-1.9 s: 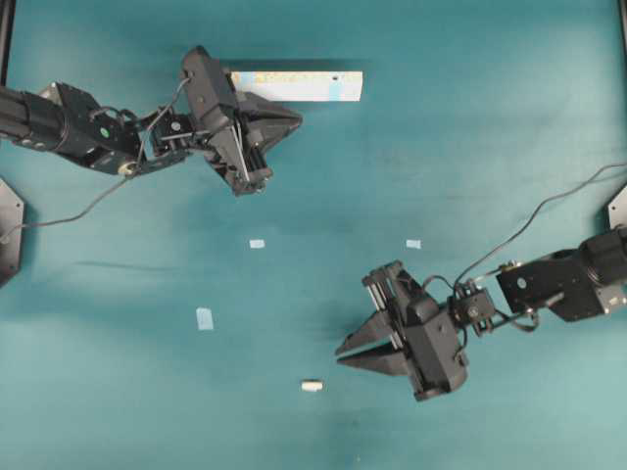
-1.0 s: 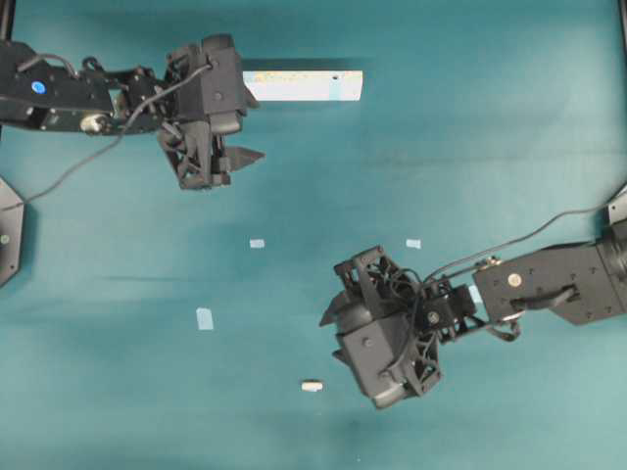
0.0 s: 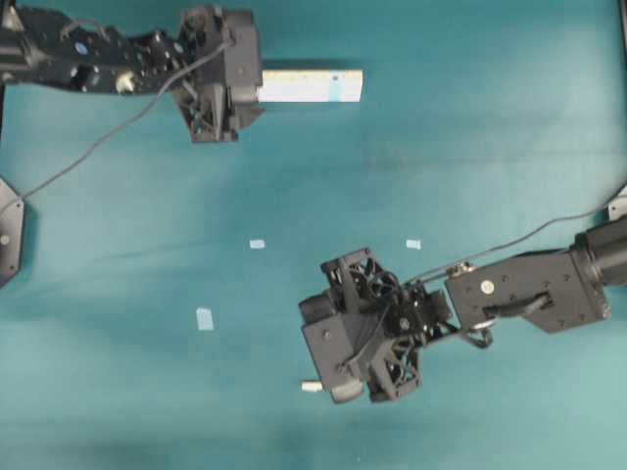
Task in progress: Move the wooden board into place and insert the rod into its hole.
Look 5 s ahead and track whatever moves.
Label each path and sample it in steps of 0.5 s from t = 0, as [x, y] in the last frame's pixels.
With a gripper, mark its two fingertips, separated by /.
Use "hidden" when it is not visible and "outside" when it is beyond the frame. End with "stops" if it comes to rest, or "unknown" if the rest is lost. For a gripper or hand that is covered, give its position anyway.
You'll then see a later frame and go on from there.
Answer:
white wooden board with holes: [272, 86] [272, 86] [272, 86] [272, 83] [277, 88] [302, 128] [315, 176] [314, 190] [329, 210] [337, 223] [339, 230]
robot's left gripper: [258, 56]/[262, 114] [261, 61]/[265, 117] [258, 61]/[263, 116] [257, 81]/[258, 98] [257, 72]/[259, 90] [283, 125]/[284, 143] [294, 174]/[296, 192] [292, 188]/[294, 206] [317, 210]/[319, 227] [320, 221]/[321, 239] [318, 228]/[319, 245]
robot's right gripper: [317, 366]/[305, 323] [317, 366]/[305, 322] [314, 366]/[303, 322] [314, 365]/[303, 322] [315, 363]/[303, 320] [319, 358]/[306, 315] [338, 344]/[327, 297] [344, 344]/[335, 296] stops

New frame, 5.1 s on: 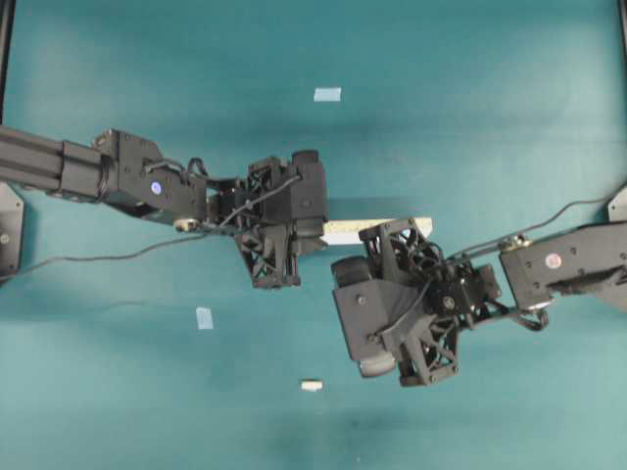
robot's left gripper: [318, 228]/[319, 245] [311, 230]/[312, 248] [310, 230]/[311, 249] [310, 225]/[312, 253] [301, 214]/[304, 264] [274, 214]/[277, 264] stops
robot's right gripper: [346, 343]/[337, 296] [345, 343]/[337, 296] [345, 343]/[336, 296] [344, 344]/[336, 297] [327, 355]/[327, 309] [289, 383]/[295, 338] [283, 403]/[289, 359] [285, 407]/[291, 364] [282, 408]/[289, 366] [285, 391]/[287, 381] [290, 384]/[291, 376]

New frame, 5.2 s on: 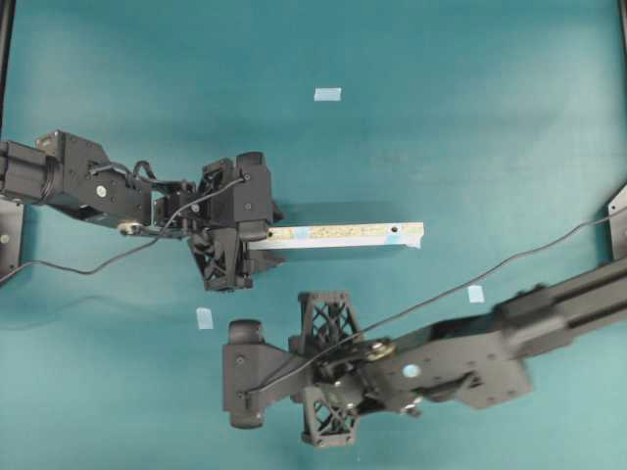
short wooden rod: hidden hidden [324, 272] [363, 239] [397, 218] [404, 217] [396, 223] [389, 226] [387, 228] [392, 227] [394, 228]
robot's left gripper: [275, 212]/[278, 262] [275, 212]/[278, 262] [276, 222]/[278, 252] [276, 228]/[277, 247] stops
robot's right gripper: [282, 371]/[283, 363] [285, 322]/[286, 313] [315, 276]/[315, 267] [361, 243]/[360, 234] [401, 212]/[400, 204] [409, 221]/[407, 213] [393, 226]/[392, 218] [388, 231]/[387, 224] [392, 233]/[390, 226] [400, 235]/[399, 227] [403, 236]/[402, 229]

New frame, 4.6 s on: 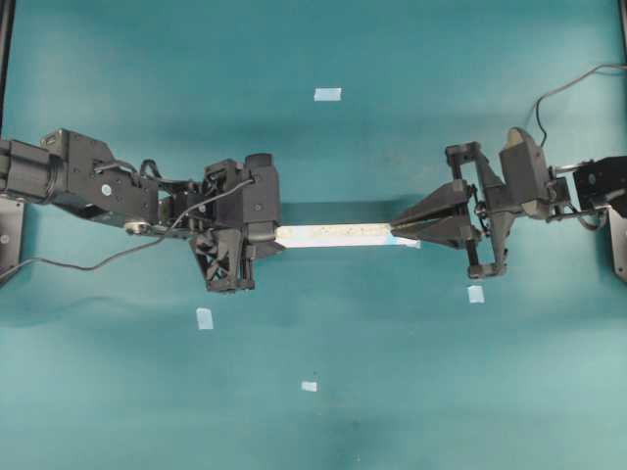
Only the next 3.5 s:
robot's left gripper: [275, 229]/[276, 248] [276, 229]/[277, 249] [276, 230]/[277, 249] [276, 229]/[277, 248] [275, 230]/[276, 249] [273, 212]/[276, 261] [264, 203]/[267, 252] [237, 198]/[240, 248]
robot's right gripper: [400, 234]/[398, 227] [404, 237]/[402, 230] [406, 236]/[405, 229] [405, 240]/[402, 204] [408, 238]/[406, 183] [413, 237]/[412, 181] [414, 255]/[411, 198] [424, 257]/[422, 202]

